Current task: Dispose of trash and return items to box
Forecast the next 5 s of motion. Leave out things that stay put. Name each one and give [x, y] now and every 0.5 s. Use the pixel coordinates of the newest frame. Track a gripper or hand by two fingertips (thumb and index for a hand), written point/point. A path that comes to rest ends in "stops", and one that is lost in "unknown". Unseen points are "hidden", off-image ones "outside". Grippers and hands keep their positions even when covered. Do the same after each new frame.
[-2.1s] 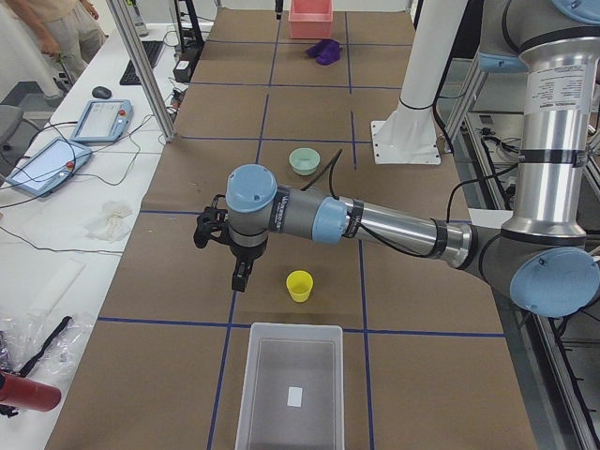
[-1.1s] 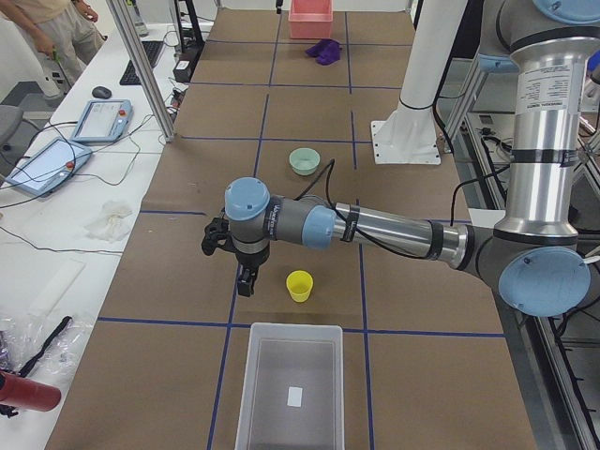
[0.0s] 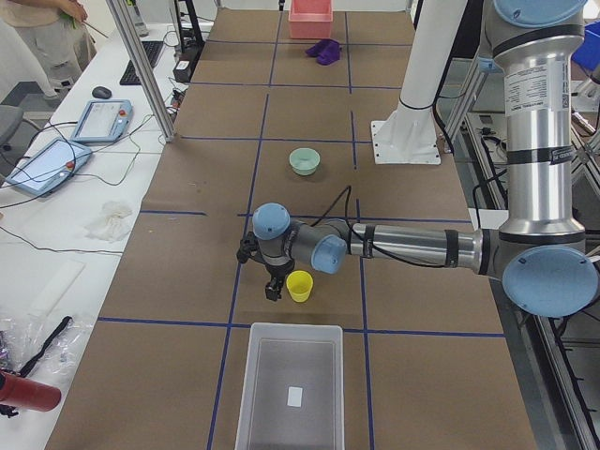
yellow cup: [299, 286] [299, 286] [299, 286] [299, 286] [299, 286] [292, 274] [285, 261] [284, 304] [286, 353] [292, 363] [292, 360]
hand on the left: [81, 18]/[82, 22] [88, 52]/[93, 52] [95, 87]/[105, 82] [96, 97]/[107, 91] [95, 97]/[106, 91] [86, 70]/[93, 69] [77, 42]/[81, 47] [77, 34]/[79, 40] [78, 29]/[80, 35] [75, 19]/[77, 24] outside
robot's left gripper: [282, 300]/[294, 273] [292, 314]/[304, 287] [288, 313]/[300, 287] [288, 312]/[301, 287] [292, 310]/[300, 294] [294, 296]/[295, 295] [280, 266]/[281, 265] [260, 318]/[261, 317] [279, 374]/[280, 372] [289, 376]/[290, 374] [292, 370]/[293, 367]
robot's right gripper: [281, 12]/[281, 6] [281, 12]/[281, 6] [281, 12]/[281, 6] [281, 12]/[281, 7] [282, 13]/[282, 8] [282, 14]/[282, 9] [283, 17]/[282, 12] [286, 33]/[284, 29] [288, 41]/[287, 37] stops

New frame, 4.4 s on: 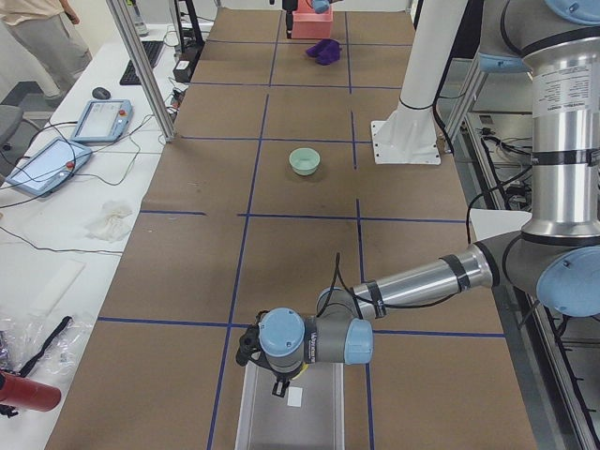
purple cloth: [324, 52] [324, 52] [324, 52] [324, 52] [324, 52] [324, 52] [320, 46] [315, 39] [310, 31] [306, 16] [302, 2]
robot's left gripper: [288, 377]/[289, 375] [292, 370]/[293, 368] [269, 352]/[277, 335] [230, 284]/[240, 262] [231, 210]/[236, 189] [250, 183]/[251, 163] [276, 174]/[276, 157] [298, 177]/[297, 161] [305, 182]/[304, 167] [311, 181]/[311, 170] [304, 168]/[304, 167]
robot's right gripper: [289, 40]/[288, 36] [292, 41]/[291, 37] [299, 45]/[299, 39] [315, 42]/[316, 36] [324, 43]/[325, 36] [326, 48]/[328, 41] [329, 50]/[330, 47] [321, 39]/[321, 38] [306, 11]/[306, 11] outside outside

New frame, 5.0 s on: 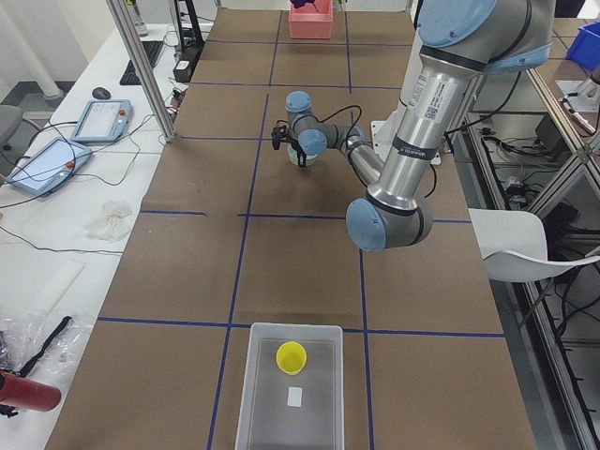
pale green bowl: [303, 153] [271, 160] [240, 168] [239, 251] [250, 365] [283, 395] [305, 418] [299, 422] stops
purple cloth: [302, 2] [306, 8] [311, 15] stops
robot's left gripper: [304, 168]/[304, 167] [268, 147]/[268, 147] [225, 166]/[225, 165] [211, 269]/[211, 268] [230, 384]/[231, 383] [285, 430]/[286, 429] [295, 442]/[295, 441] [294, 442]/[297, 433] [253, 414]/[267, 376] [227, 292]/[238, 260] [245, 234]/[253, 206]
robot's right gripper: outside outside outside [303, 2]/outside [287, 7]/[288, 1] [282, 6]/outside [284, 4]/outside [284, 4]/outside [281, 4]/outside [281, 8]/[282, 1] [285, 12]/[285, 5]

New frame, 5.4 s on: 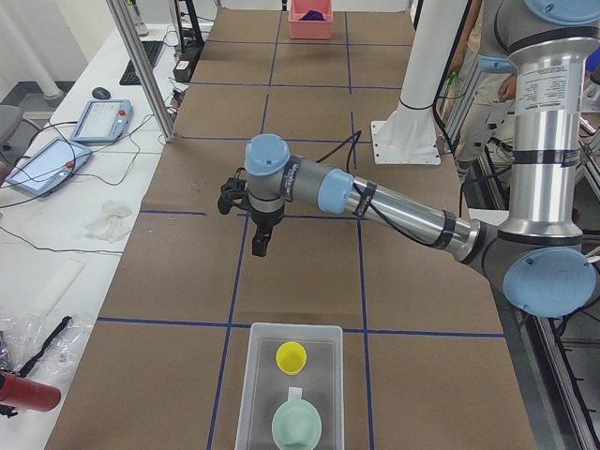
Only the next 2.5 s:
hand on the left: [455, 73]/[450, 79] [463, 47]/[460, 54] [472, 21]/[471, 29] [476, 22]/[474, 31] [472, 30]/[470, 39] [468, 34]/[466, 41]
hand on the right: [499, 93]/[502, 100] [505, 105]/[508, 113] [510, 117]/[514, 125] [511, 93]/[516, 98] [502, 76]/[508, 81] [493, 77]/[500, 82]
robot's left gripper: [262, 254]/[272, 225] [270, 275]/[279, 244] [273, 288]/[281, 257] [277, 290]/[285, 259] [272, 285]/[281, 255] [269, 282]/[277, 251]
robot's right gripper: [285, 12]/[284, 4] [290, 9]/[289, 2] [296, 5]/outside stops

